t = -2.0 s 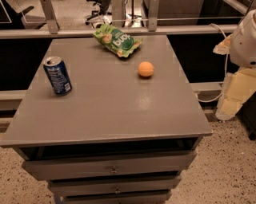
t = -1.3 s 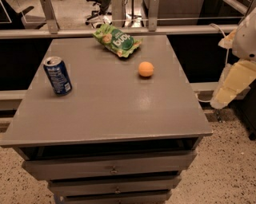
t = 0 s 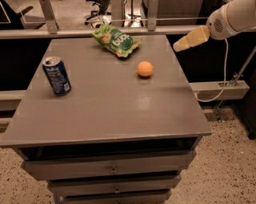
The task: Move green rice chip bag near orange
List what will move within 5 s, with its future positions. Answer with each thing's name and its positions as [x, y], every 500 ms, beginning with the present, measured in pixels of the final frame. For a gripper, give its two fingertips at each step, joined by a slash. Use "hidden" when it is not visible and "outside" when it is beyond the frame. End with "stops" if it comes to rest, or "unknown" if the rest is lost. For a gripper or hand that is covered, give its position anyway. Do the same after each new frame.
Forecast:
green rice chip bag: [118, 41] [118, 41] [118, 41] [118, 41] [118, 41] [118, 41] [118, 41] [118, 41] [118, 41] [117, 40] [110, 39]
robot gripper with yellow fingers: [175, 48]/[211, 24] [154, 39]/[189, 24] [139, 34]/[173, 24] [129, 32]/[162, 26] [123, 33]/[156, 28] [119, 32]/[151, 32] [116, 30]/[150, 38] [114, 26]/[149, 44] [112, 23]/[146, 48] [109, 19]/[139, 49] [110, 24]/[129, 45]

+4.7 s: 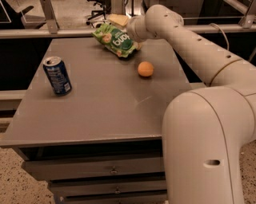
green rice chip bag: [117, 40] [106, 38] [102, 38] stops
robot gripper with yellow fingers: [108, 18]/[137, 49] [111, 27]/[125, 43] [114, 32]/[119, 39] [115, 33]/[118, 37] [115, 33]/[118, 37] [109, 27]/[122, 44] [104, 21]/[126, 52] stops

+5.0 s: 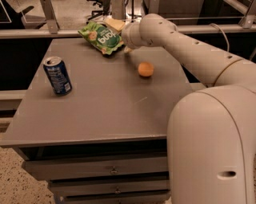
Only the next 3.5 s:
robot gripper with yellow fingers: [104, 20]/[126, 52] [99, 20]/[124, 53] [94, 19]/[121, 54] [90, 17]/[117, 53] [85, 16]/[113, 52] [82, 13]/[110, 51] [79, 8]/[108, 42] [74, 4]/[105, 29]

